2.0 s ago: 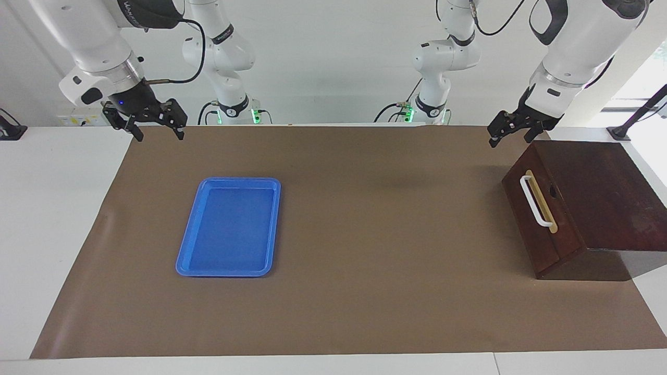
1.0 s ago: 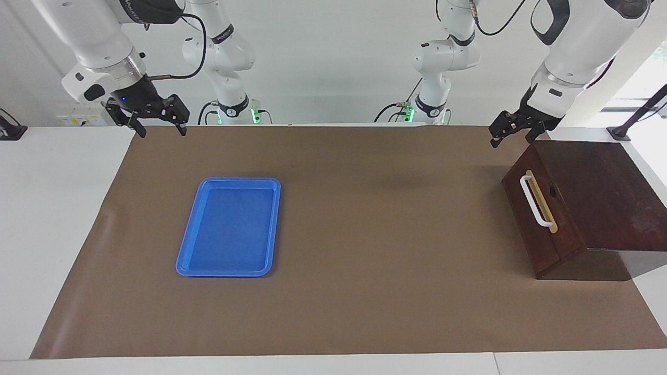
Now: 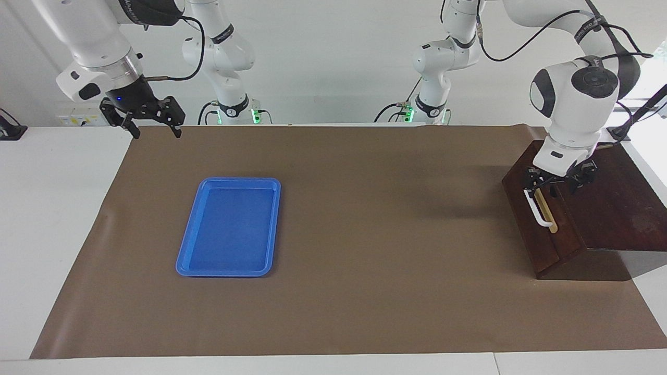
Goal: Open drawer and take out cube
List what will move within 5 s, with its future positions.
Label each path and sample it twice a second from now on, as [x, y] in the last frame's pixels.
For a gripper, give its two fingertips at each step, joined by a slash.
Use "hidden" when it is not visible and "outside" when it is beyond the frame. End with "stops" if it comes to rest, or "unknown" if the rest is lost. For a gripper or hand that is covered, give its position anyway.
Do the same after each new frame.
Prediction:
wooden drawer with white handle: [576, 205] [576, 205] [576, 205] [576, 205] [560, 205] [537, 205] [527, 205] stops
yellow cube: hidden hidden hidden hidden hidden [531, 194] [521, 194] [516, 194] stops
robot's left gripper: [532, 194]/[570, 190] [501, 202]/[537, 199] [508, 211]/[544, 208] [507, 211]/[542, 208] [495, 216]/[529, 213] [461, 215]/[493, 212] [447, 213]/[479, 210] [448, 212]/[481, 207] [505, 199]/[529, 183] [541, 202]/[535, 176] [537, 208]/[522, 184]

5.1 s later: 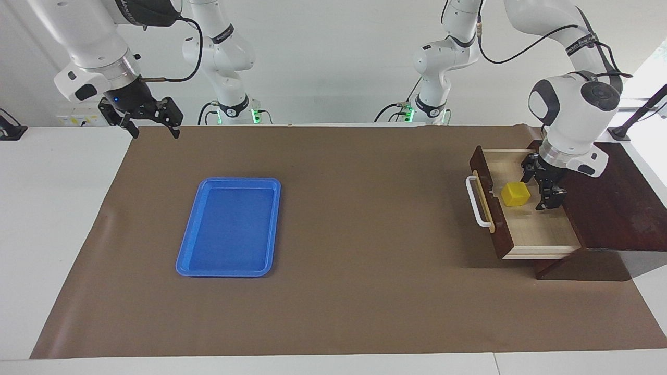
yellow cube: [515, 194] [515, 194] [511, 190] [482, 182] [431, 182] [404, 180] [386, 178] stops
robot's left gripper: [534, 208]/[519, 184] [530, 207]/[516, 185] [531, 201]/[521, 186] [492, 194]/[481, 179] [448, 192]/[438, 177] [410, 187]/[403, 173] [395, 189]/[389, 175] [395, 188]/[389, 174] [397, 189]/[391, 175] [397, 187]/[391, 174] [407, 192]/[396, 169]
robot's right gripper: [140, 135]/[178, 136] [200, 138]/[229, 145] [262, 145]/[281, 160] [319, 157]/[331, 176] [338, 162]/[347, 183] [360, 171]/[370, 192] [374, 169]/[382, 193] [381, 170]/[388, 193] [382, 174]/[388, 192] [385, 178]/[389, 191] [384, 179]/[388, 193]

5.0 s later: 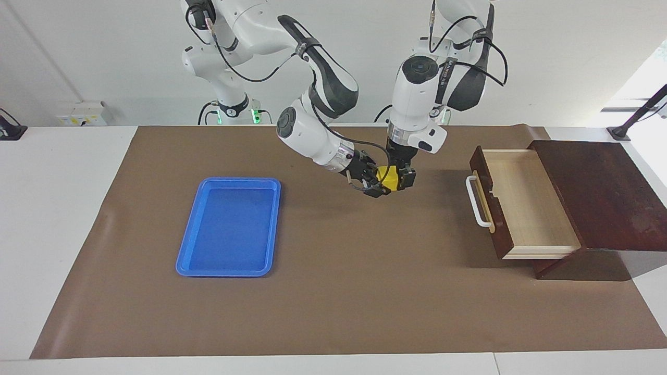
wooden drawer with white handle: [523, 205] [523, 205] [534, 205] [562, 205] [573, 205] stops
yellow cube: [388, 178] [345, 196] [281, 217] [251, 220] [242, 226] [241, 231] stops
robot's left gripper: [404, 191]/[394, 169] [456, 203]/[441, 179] [496, 208]/[482, 183] [538, 206]/[524, 181] [552, 205]/[537, 180] [554, 203]/[543, 177] [543, 173]/[554, 151] [501, 153]/[530, 143] [488, 140]/[521, 137] [496, 141]/[530, 138] [494, 140]/[528, 139]
robot's right gripper: [384, 179]/[388, 193] [349, 197]/[350, 213] [279, 216]/[277, 234] [253, 218]/[252, 234] [244, 226]/[242, 241] [245, 231]/[242, 245] [246, 231]/[244, 246] [247, 224]/[245, 248] [246, 210]/[243, 236] [210, 159]/[223, 178] [150, 138]/[188, 137]

